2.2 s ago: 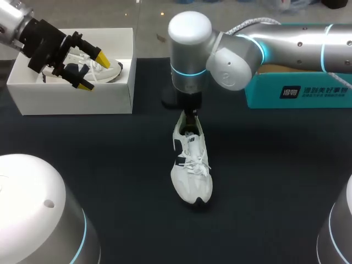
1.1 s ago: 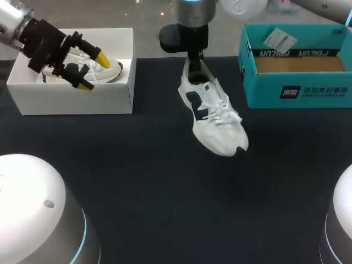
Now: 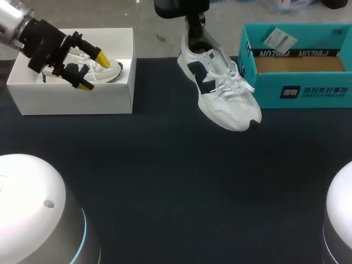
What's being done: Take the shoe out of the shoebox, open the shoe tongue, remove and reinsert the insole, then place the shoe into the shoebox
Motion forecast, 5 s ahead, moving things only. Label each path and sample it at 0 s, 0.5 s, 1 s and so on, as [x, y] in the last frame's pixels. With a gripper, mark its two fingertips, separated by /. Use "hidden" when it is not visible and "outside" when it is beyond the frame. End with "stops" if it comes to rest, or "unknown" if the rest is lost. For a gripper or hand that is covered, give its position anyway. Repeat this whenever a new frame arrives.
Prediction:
white sneaker with black logo: [219, 88] [249, 78] [279, 69] [309, 59] [314, 60] [323, 58] [341, 49] [348, 42] [349, 43] [342, 57] [333, 47]
robot's right gripper: [194, 40]/[193, 36] [207, 34]/[206, 30] [254, 26]/[252, 22] [285, 23]/[284, 19] [291, 24]/[291, 20] [299, 23]/[298, 20] [326, 21]/[326, 18] [349, 26]/[348, 23] outside [351, 29]/outside outside

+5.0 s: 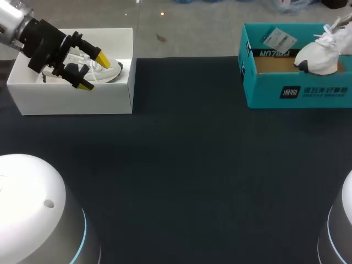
white sneaker with black logo: [333, 47] [319, 36] [318, 37] [319, 42] [314, 57] [311, 71] stops
robot's right gripper: outside outside outside outside outside [349, 74]/outside [347, 83]/[351, 83] [343, 82]/outside [337, 64]/outside [337, 43]/outside [342, 44]/outside

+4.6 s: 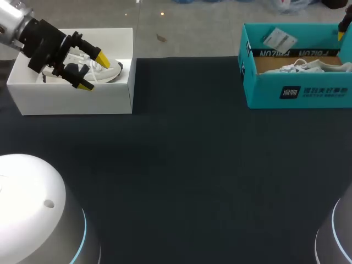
robot's left gripper: [108, 67]/[94, 88] [108, 67]/[94, 88] [104, 71]/[87, 86] [72, 55]/[49, 63] [56, 54]/[29, 55] [57, 53]/[30, 55] [51, 51]/[23, 53] [50, 57]/[23, 57] [49, 47]/[24, 46] [53, 49]/[28, 48] [56, 49]/[31, 48]

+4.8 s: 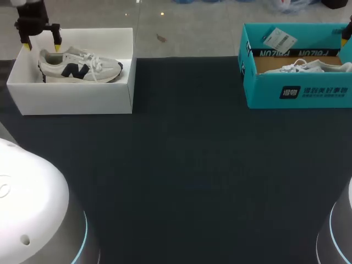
white sneaker with black logo: [79, 68] [79, 68] [79, 68] [79, 68] [79, 68] [79, 68] [79, 68] [79, 68] [79, 67] [78, 60] [74, 48]
robot's left gripper: [56, 51]/[32, 49] [56, 49]/[31, 48] [57, 50]/[34, 48] [53, 51]/[37, 50] [46, 53]/[36, 53] [46, 56]/[35, 56] [47, 62]/[37, 61] [50, 67]/[39, 67] [48, 69]/[41, 69] [45, 65]/[41, 65] [38, 52]/[34, 52]

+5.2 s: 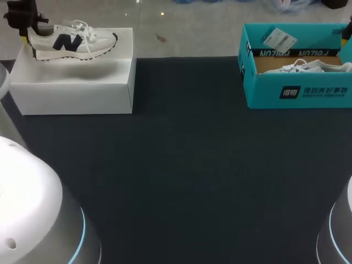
white sneaker with black logo: [71, 42] [68, 25] [66, 8] [67, 5] [70, 5] [84, 14] [105, 30] [126, 46] [136, 59] [143, 71] [150, 84]
robot's left gripper: [34, 44]/[30, 43] [28, 22]/[23, 22] [25, 4]/[20, 4] [25, 3]/[19, 3] [25, 3]/[20, 3] [41, 5]/[35, 4] [58, 20]/[52, 19] [80, 47]/[75, 47] [88, 58]/[82, 57] [88, 59]/[82, 58] [101, 79]/[95, 78]

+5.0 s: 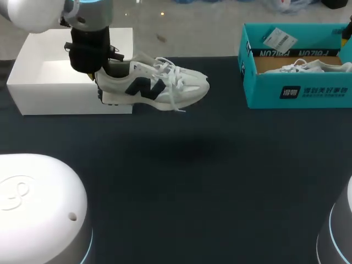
white sneaker with black logo: [150, 84] [174, 104] [178, 117] [173, 138] [174, 148] [178, 155] [181, 160] stops
robot's left gripper: [101, 79]/[95, 78] [121, 102]/[115, 102] [124, 118]/[118, 118] [120, 135]/[115, 134] [131, 152]/[125, 151] [136, 161]/[131, 161] [150, 154]/[128, 154] [147, 136]/[120, 146] [140, 135]/[116, 150] [135, 116]/[120, 141] [122, 115]/[116, 146]

